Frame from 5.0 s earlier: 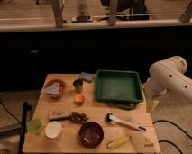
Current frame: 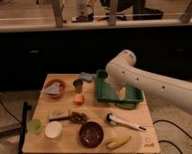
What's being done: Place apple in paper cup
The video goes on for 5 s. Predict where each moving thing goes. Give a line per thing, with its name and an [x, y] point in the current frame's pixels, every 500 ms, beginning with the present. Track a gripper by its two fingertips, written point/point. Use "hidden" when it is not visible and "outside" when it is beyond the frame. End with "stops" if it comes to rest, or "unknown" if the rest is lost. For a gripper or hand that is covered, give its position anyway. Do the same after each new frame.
robot's right gripper: [120, 100]/[106, 84] [115, 99]/[100, 84] [109, 98]/[94, 84] [104, 98]/[88, 85] [100, 99]/[83, 86] [95, 99]/[79, 87] [93, 100]/[76, 89] [91, 101]/[73, 92] [89, 101]/[71, 94] [88, 102]/[70, 95] [87, 102]/[68, 96]

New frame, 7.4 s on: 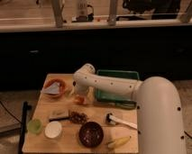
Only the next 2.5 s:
robot's right gripper: [88, 103]/[70, 99] [89, 103]/[71, 99] [90, 102]/[72, 99] [88, 102]/[71, 99] [82, 102]/[75, 101] [78, 100]/[77, 100]

